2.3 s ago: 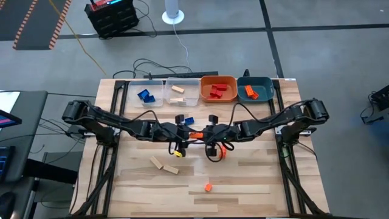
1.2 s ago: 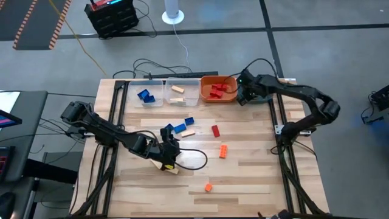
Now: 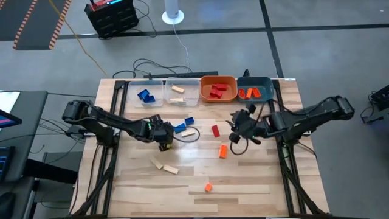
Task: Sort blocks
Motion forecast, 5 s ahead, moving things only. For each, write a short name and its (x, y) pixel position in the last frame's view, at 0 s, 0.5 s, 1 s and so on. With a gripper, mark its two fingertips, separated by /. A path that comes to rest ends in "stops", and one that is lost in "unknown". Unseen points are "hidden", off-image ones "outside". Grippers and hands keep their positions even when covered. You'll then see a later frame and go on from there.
long blue brick: hidden hidden hidden hidden (173, 128) hidden hidden (154, 89) stops
robot's left gripper: (167, 126)/(170, 136) (167, 124)/(170, 133) (168, 128)/(170, 133) (170, 125)/(172, 130) (177, 130)/(178, 135) (155, 96)/(159, 100) (145, 91)/(149, 95) (159, 99)/(162, 105) (179, 127)/(180, 135) (192, 129)/(194, 137) (192, 130)/(193, 137)
robot's right gripper: (226, 121)/(230, 114) (225, 124)/(229, 117) (225, 124)/(229, 117) (224, 124)/(228, 117) (208, 138)/(209, 129) (208, 136)/(209, 128) (208, 137)/(209, 128) (208, 137)/(210, 129) (207, 140)/(208, 132) (211, 135)/(213, 127) (213, 136)/(215, 128)

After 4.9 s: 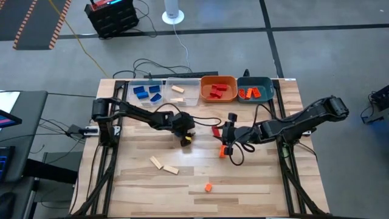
wooden block: (189, 132) hidden hidden hidden (182, 95) stops
robot's left gripper: (192, 129)/(193, 136) (192, 133)/(192, 136) (189, 102)/(191, 106) (180, 88)/(183, 91) (182, 87)/(185, 91) (188, 115)/(189, 122) (179, 139)/(180, 147) (174, 164)/(172, 172) (176, 166)/(174, 174) (174, 166)/(172, 173) (174, 168)/(173, 173)
robot's right gripper: (213, 136)/(214, 128) (213, 136)/(215, 128) (213, 136)/(214, 128) (212, 136)/(213, 127) (212, 136)/(214, 128) (214, 128)/(217, 121) stops

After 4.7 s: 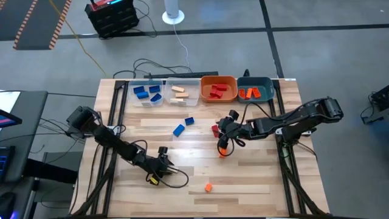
long blue brick: (179, 130) (179, 130) (179, 130) (179, 130) (179, 130) (179, 130) (178, 130) (176, 127) (173, 122) hidden hidden
wooden block: (171, 169) (172, 163) (177, 127) (183, 92) (188, 91) stops
robot's left gripper: (174, 166)/(172, 174) (175, 167)/(174, 171) (180, 121)/(180, 125) (187, 90)/(189, 93) (184, 88)/(189, 95) (188, 112)/(191, 121) (180, 121)/(185, 128) (177, 126)/(181, 132) (176, 118)/(179, 122) (150, 86)/(154, 89) (144, 86)/(151, 90)

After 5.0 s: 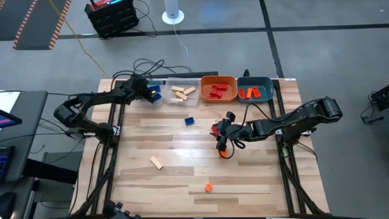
red brick: (215, 131) (215, 131) (215, 131) (215, 131) (215, 131) (215, 131) (215, 131) (215, 131) (215, 131) (216, 130) (217, 113)
robot's left gripper: (144, 86)/(151, 90) (163, 92)/(168, 99) (177, 110)/(181, 119) (183, 116)/(186, 124) stops
robot's right gripper: (210, 134)/(213, 125) (210, 134)/(213, 125) (210, 134)/(213, 125) (209, 132)/(212, 124) (215, 128)/(220, 121) (217, 130)/(223, 122) (211, 132)/(217, 125) (210, 130)/(217, 123) (211, 130)/(217, 123) (212, 131)/(215, 127) (215, 95)/(219, 92)

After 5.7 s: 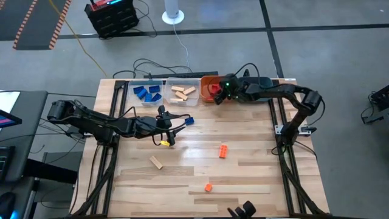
red brick: (218, 89) hidden (227, 94) stops
robot's left gripper: (182, 117)/(185, 127) (183, 118)/(185, 128) (185, 119)/(187, 130) (185, 111)/(188, 122) (184, 123)/(186, 132) (190, 117)/(192, 126) (189, 114)/(191, 123) (191, 118)/(192, 126) (191, 121)/(192, 129) (186, 121)/(187, 129) (186, 121)/(186, 128)
robot's right gripper: (216, 92)/(220, 89) (217, 90)/(223, 85) (212, 88)/(219, 81) (214, 121)/(220, 111) (218, 141)/(224, 132) (216, 147)/(222, 138) (217, 151)/(222, 142) stops

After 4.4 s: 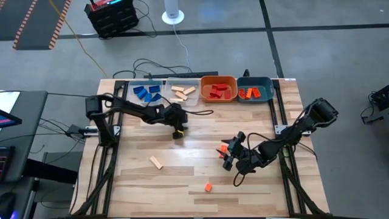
robot's left gripper: (188, 121)/(188, 128) (186, 122)/(186, 129) (175, 99)/(177, 106) (155, 83)/(160, 88) (152, 83)/(157, 88) (147, 85)/(152, 90) (152, 79)/(158, 87) (155, 137)/(153, 148) (160, 152)/(157, 163) (159, 157)/(157, 167) (159, 161)/(158, 166)
robot's right gripper: (216, 150)/(222, 141) (216, 151)/(222, 141) (215, 151)/(220, 141) (208, 156)/(212, 146) (209, 159)/(213, 148) (210, 158)/(214, 148) stops

